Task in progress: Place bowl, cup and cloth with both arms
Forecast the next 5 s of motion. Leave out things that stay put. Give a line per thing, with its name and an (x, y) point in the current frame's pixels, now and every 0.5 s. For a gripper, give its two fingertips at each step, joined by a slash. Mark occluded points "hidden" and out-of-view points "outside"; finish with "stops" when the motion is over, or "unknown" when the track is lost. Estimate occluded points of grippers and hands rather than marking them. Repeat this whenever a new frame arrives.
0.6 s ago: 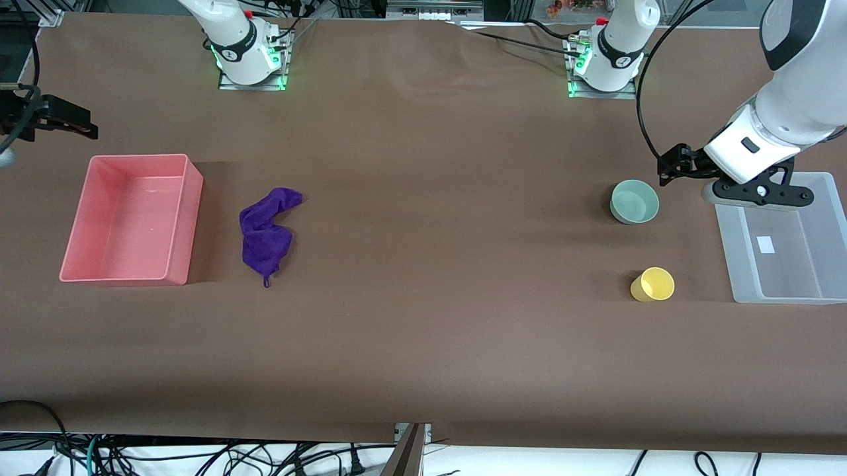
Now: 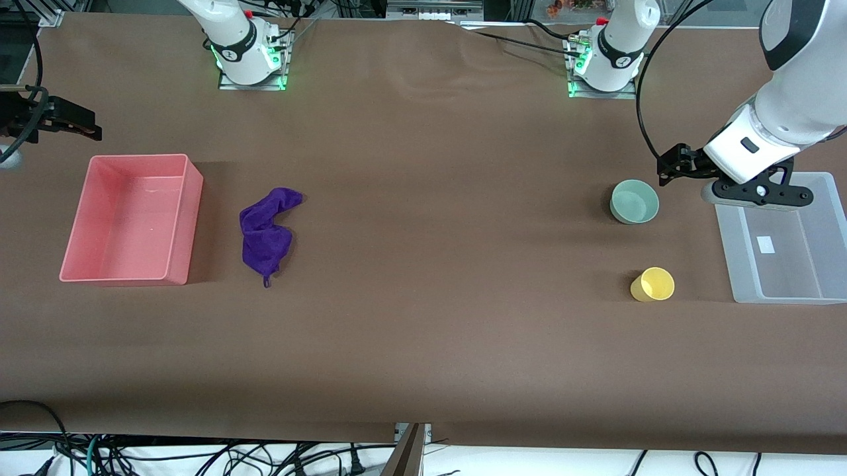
green bowl: (634, 202) (634, 202) (634, 202) (634, 202) (634, 202) (634, 202) (633, 202) (630, 198) (685, 196) (766, 205) (781, 230)
purple cloth: (267, 233) (267, 233) (267, 233) (267, 233) (267, 233) (267, 233) (267, 233) (267, 233) (263, 235) (226, 230) (140, 210)
robot's left gripper: (663, 181)/(714, 186) (663, 180)/(714, 185) (660, 173)/(711, 179) (661, 170)/(711, 175) (670, 198)/(715, 203) (637, 190)/(672, 200) (634, 204)/(657, 218) (640, 214)/(642, 215) (694, 208)/(695, 209) (802, 211)/(803, 212) (790, 248)/(791, 248)
robot's right gripper: (39, 137)/(97, 135) (34, 137)/(92, 135) (34, 137)/(92, 135) (32, 143)/(91, 141) (64, 170)/(116, 168) (150, 223)/(192, 218) (222, 231)/(258, 227) (241, 237)/(272, 232) (258, 235)/(264, 234) (222, 224)/(227, 224) (114, 199)/(119, 197)

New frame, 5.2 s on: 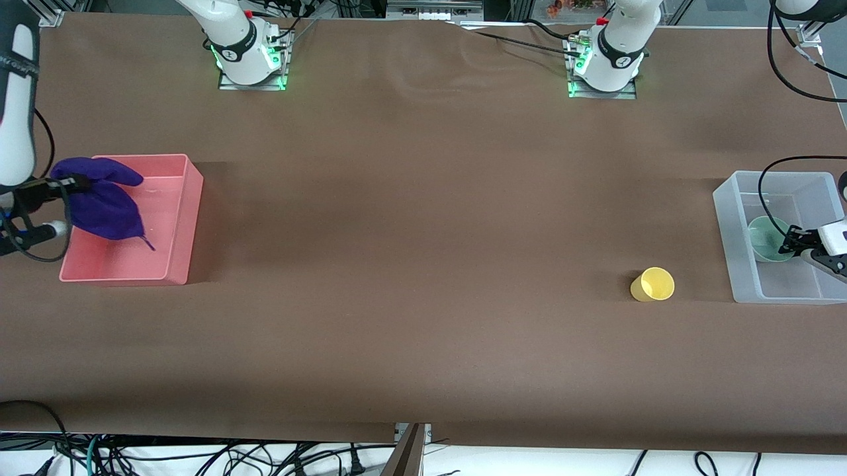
yellow cup: (652, 284) (652, 284) (652, 284) (653, 283) (665, 274) (738, 245) (788, 228) (786, 239) (781, 244) (772, 238) (772, 238)
purple cloth: (101, 198) (126, 207) (146, 213) stops
robot's left gripper: (782, 250)/(788, 253) (786, 249)/(818, 268) (708, 260)/(745, 276) (659, 278)/(685, 285) (666, 281)/(668, 282) (739, 247)/(741, 248) (804, 236)/(806, 236) (795, 247)/(798, 249) (790, 245)/(823, 259) (731, 239)/(779, 257) (677, 218)/(730, 232)
robot's right gripper: (81, 189)/(86, 187) (104, 195)/(108, 193) (93, 207)/(116, 199) (51, 172)/(93, 154) (61, 156)/(115, 145) (18, 148)/(80, 138) (13, 142)/(76, 133) (8, 142)/(71, 136) (11, 143)/(74, 136) (24, 144)/(86, 135) (22, 143)/(84, 134)

